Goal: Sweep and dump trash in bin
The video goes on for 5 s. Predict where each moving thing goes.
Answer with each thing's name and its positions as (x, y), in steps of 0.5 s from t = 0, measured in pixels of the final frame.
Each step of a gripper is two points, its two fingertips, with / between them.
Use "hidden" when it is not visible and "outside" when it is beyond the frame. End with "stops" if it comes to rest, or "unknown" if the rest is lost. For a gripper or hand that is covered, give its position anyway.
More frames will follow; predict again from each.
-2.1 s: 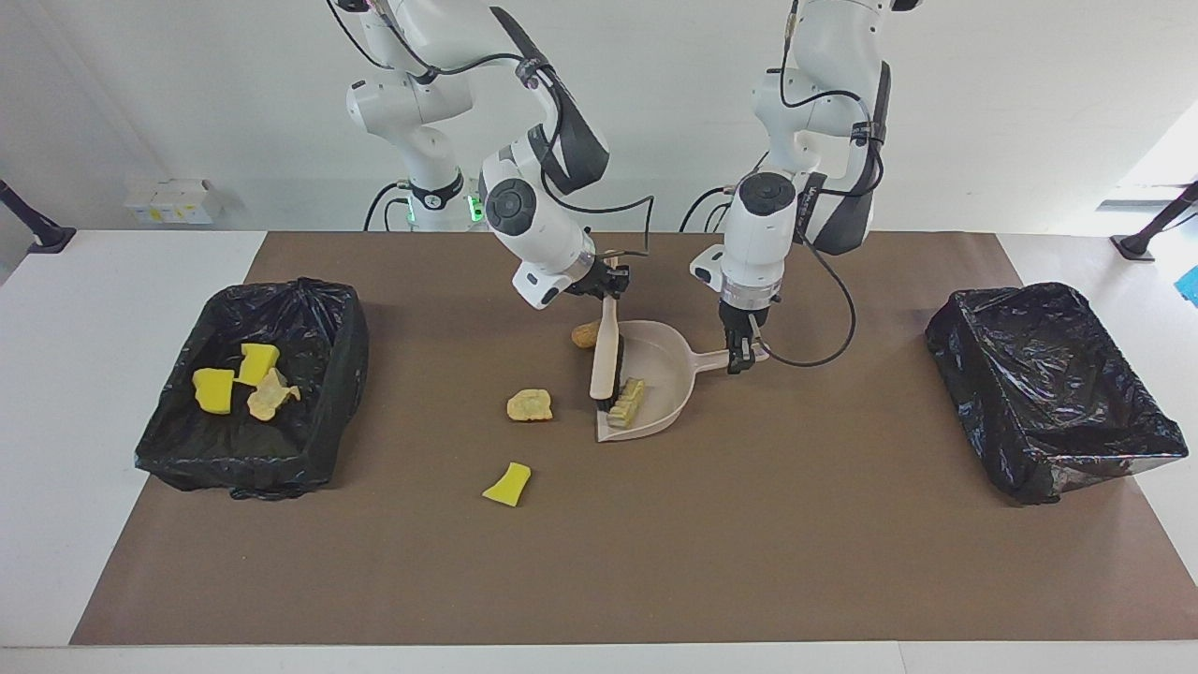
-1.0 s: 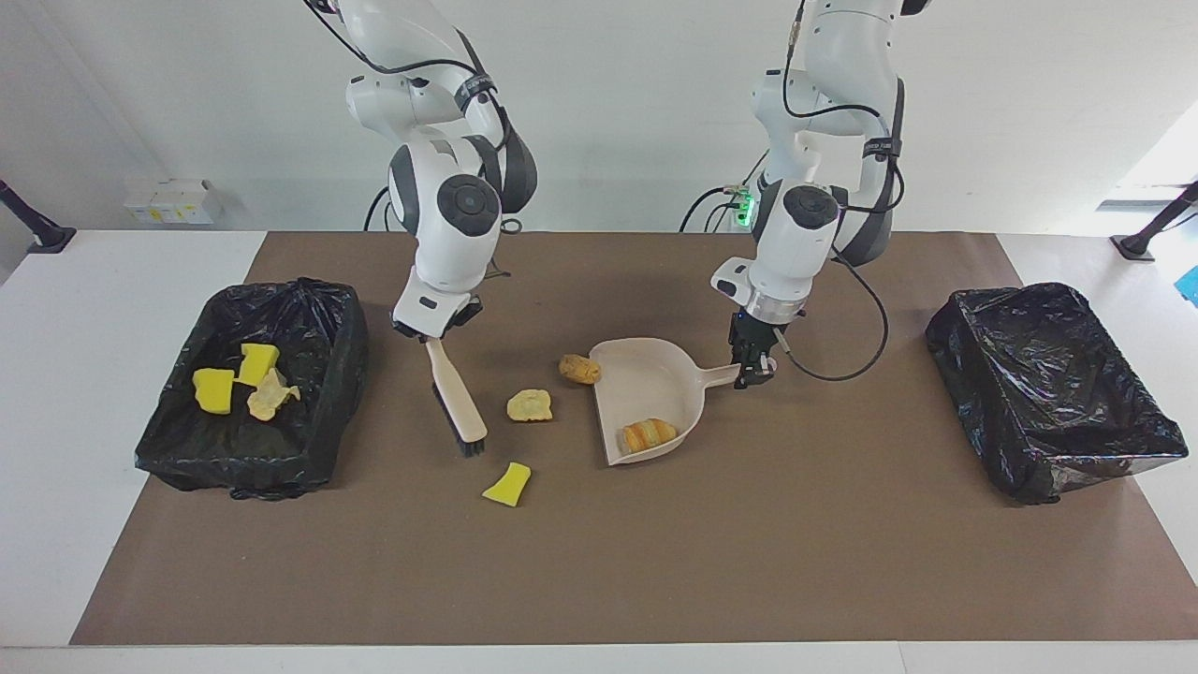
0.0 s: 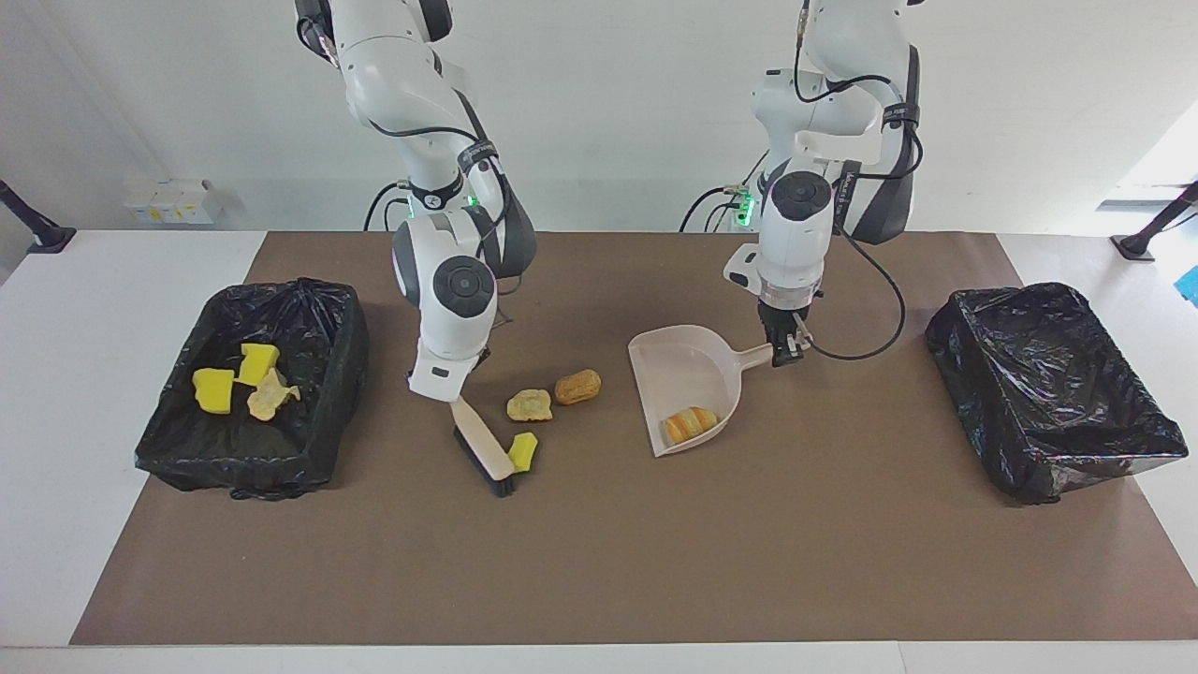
beige hand brush: (481, 444) (503, 395) (545, 374) (583, 351) (591, 321) (564, 295) (555, 278) (588, 287) (612, 293) stops
beige dustpan: (689, 384) (682, 385) (666, 388) (662, 391) (649, 399) (648, 409) (674, 415) (752, 393) (858, 361) (972, 317) (1060, 307)
yellow sponge piece: (522, 451) (545, 424) (584, 415) (616, 412) (606, 409) (613, 422) (639, 426) (713, 404) (823, 369) (944, 324) (1030, 318)
pale bread piece: (530, 404) (539, 402) (577, 392) (619, 390) (626, 396) (631, 402) (654, 406) (730, 386) (840, 354) (959, 313) (1046, 304)
brown bread roll: (578, 386) (583, 384) (606, 373) (632, 362) (636, 368) (636, 376) (659, 378) (735, 354) (842, 321) (955, 281) (1042, 272)
striped croissant: (689, 423) (685, 422) (666, 425) (660, 430) (649, 437) (655, 447) (680, 452) (757, 439) (865, 408) (981, 359) (1072, 349)
robot's left gripper: (773, 351)/(779, 365) (767, 347)/(773, 361) (746, 353)/(753, 366) (740, 360)/(746, 373) (730, 373)/(736, 386) (728, 379)/(735, 392) (755, 387)/(763, 401) (837, 368)/(845, 385) (942, 345)/(952, 362) (1061, 298)/(1072, 313) (1166, 269)/(1181, 284)
robot's right gripper: (438, 387)/(451, 381) (473, 336)/(486, 333) (525, 319)/(538, 317) (587, 302)/(599, 300) (584, 268)/(597, 265) (550, 238)/(564, 237) (544, 224)/(557, 224) (585, 239)/(597, 239) (608, 246)/(619, 245) (601, 253)/(613, 253) (591, 256)/(621, 255)

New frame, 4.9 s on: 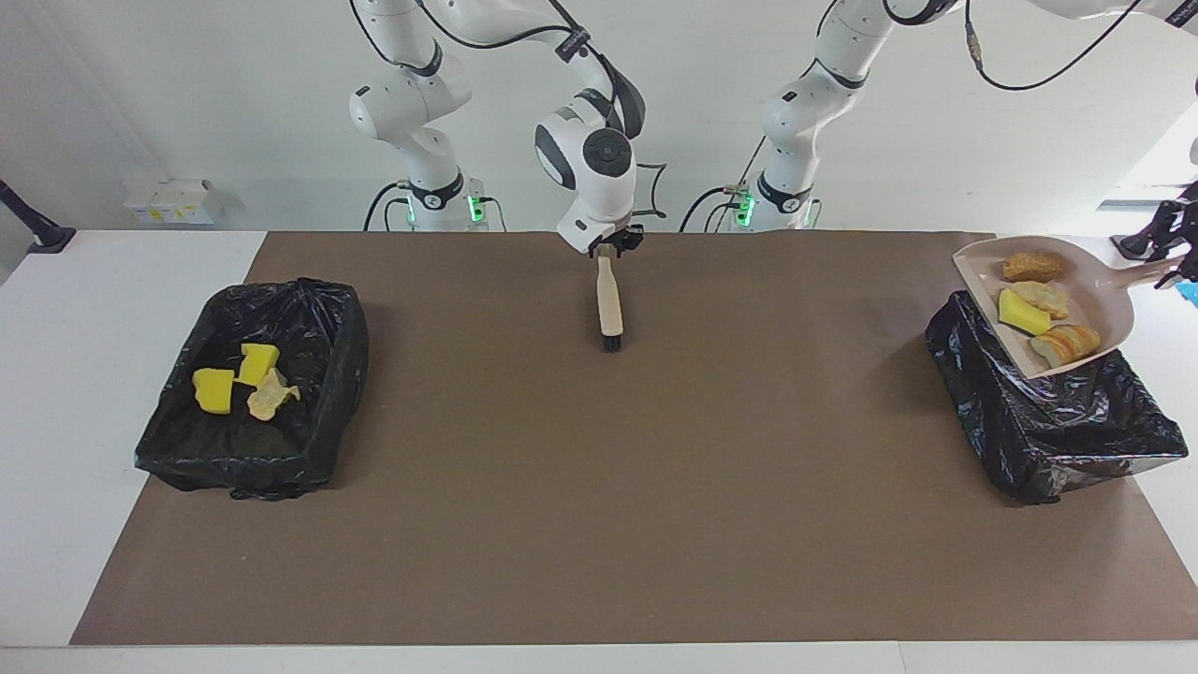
beige dustpan: (1050, 303) (1101, 324) (1130, 331) (1155, 324) (1132, 339) (1033, 369) (915, 409) (833, 457) (762, 481) (674, 456) (635, 450)
yellow sponge piece: (1024, 313) (1055, 339) (1046, 372) (1042, 388) stops
pale bread piece: (1039, 300) (1079, 324) (1051, 342) (1037, 350) hidden hidden (1039, 350) stops
brown bread roll: (1033, 268) (1082, 290) (1034, 311) (1006, 329) stops
striped croissant: (1065, 344) (1103, 369) (1105, 388) (1110, 401) hidden hidden (1114, 404) stops
robot's left gripper: (1151, 268)/(1165, 283) outside outside outside outside (1163, 303)/(1179, 320) (1000, 349)/(1014, 365) (895, 382)/(912, 394) (792, 389)/(811, 396) (683, 365)/(702, 369) (622, 362)/(641, 363)
robot's right gripper: (594, 255)/(617, 254) (574, 271)/(620, 272) (502, 310)/(556, 316) (409, 277)/(471, 285) (331, 232)/(393, 247) (250, 206)/(320, 215) (251, 199)/(321, 205) (257, 202)/(326, 208) stops

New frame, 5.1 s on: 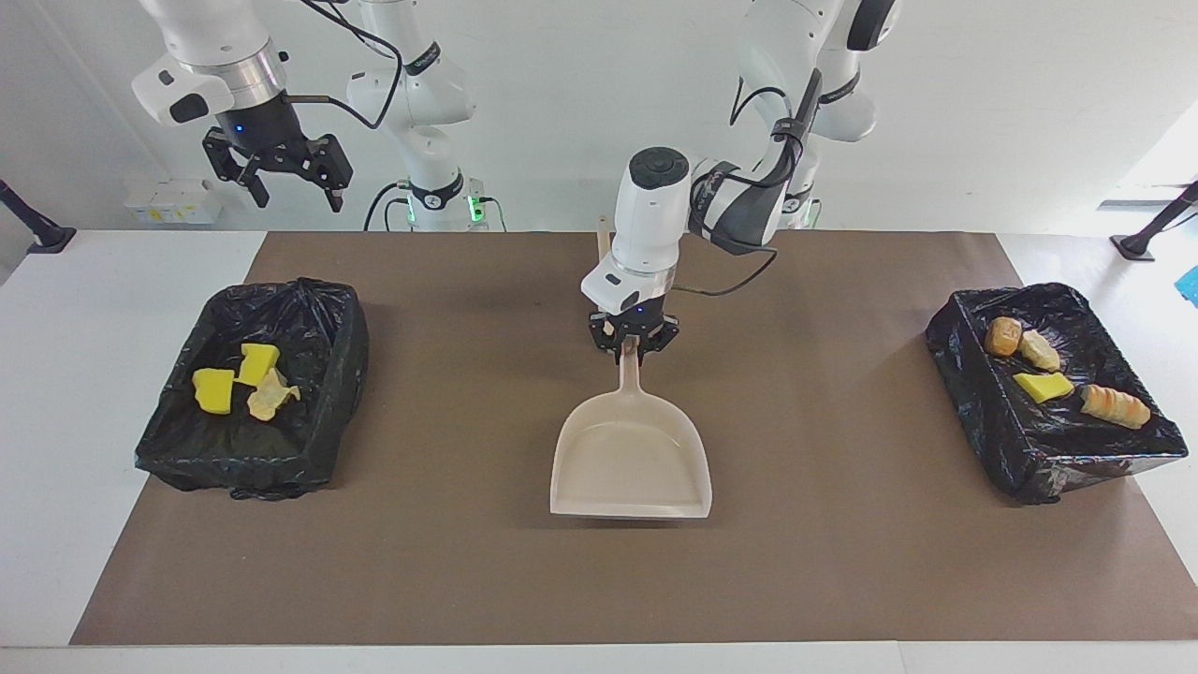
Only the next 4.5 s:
robot's left gripper: (619, 363)/(637, 364) (602, 371)/(620, 371) (593, 364)/(643, 363) (676, 384)/(730, 380) (780, 395)/(839, 393) (859, 370)/(921, 374) (890, 337)/(954, 341) (901, 277)/(968, 282) (910, 262)/(976, 268) (912, 254)/(979, 260)

